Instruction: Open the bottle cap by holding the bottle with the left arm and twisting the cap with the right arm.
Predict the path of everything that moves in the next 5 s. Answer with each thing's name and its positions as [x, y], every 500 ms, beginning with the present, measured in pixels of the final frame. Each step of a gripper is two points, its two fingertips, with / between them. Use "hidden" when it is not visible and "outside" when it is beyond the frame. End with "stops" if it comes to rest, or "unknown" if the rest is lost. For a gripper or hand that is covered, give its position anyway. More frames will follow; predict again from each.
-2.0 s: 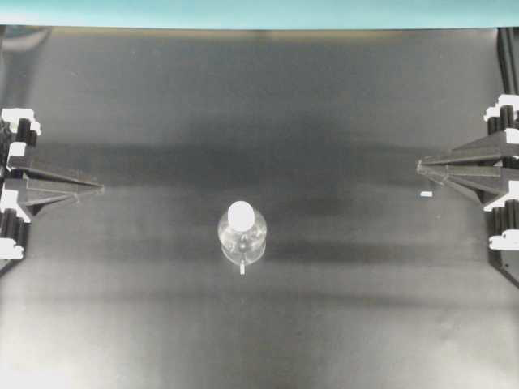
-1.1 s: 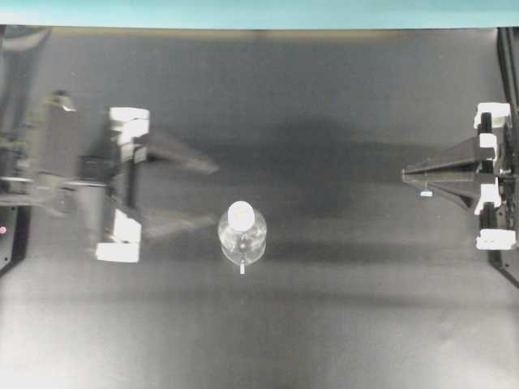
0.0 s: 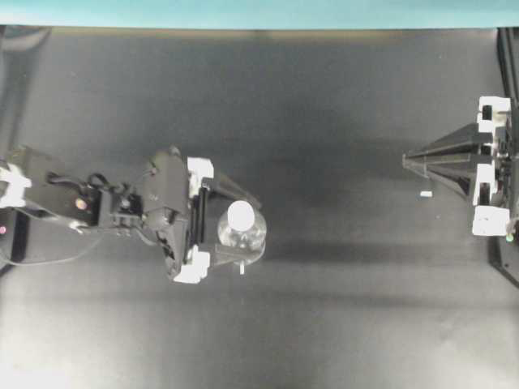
left gripper: [261, 206]/[259, 254] [260, 214]/[259, 260] [258, 221]/[259, 266] stops
right gripper: [403, 164]/[403, 158] [405, 169]/[405, 160] [406, 175]/[407, 162] [371, 212]/[382, 188] [241, 229]/[272, 199] [226, 233]/[263, 205] [230, 229]/[252, 211] [234, 231]/[252, 211] [239, 234]/[245, 210] [245, 235]/[235, 212] [248, 236]/[227, 212]

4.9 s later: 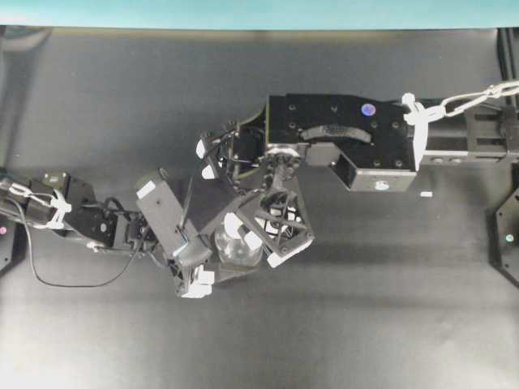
right gripper: [247, 234]/[229, 214] [255, 241]/[221, 205] [254, 245]/[223, 201] [241, 245]/[238, 203] [227, 245]/[254, 205] [222, 242]/[256, 209] [226, 237]/[250, 214] [231, 237]/[245, 216] [235, 240]/[238, 216] [240, 241]/[230, 218] [244, 239]/[228, 219]

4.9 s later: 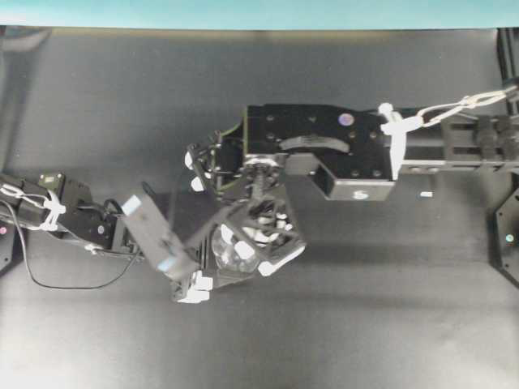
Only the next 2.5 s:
right gripper: [242, 240]/[226, 220] [252, 237]/[233, 219] [252, 237]/[233, 219] [260, 245]/[220, 207] [276, 241]/[258, 196] [289, 238]/[288, 186]

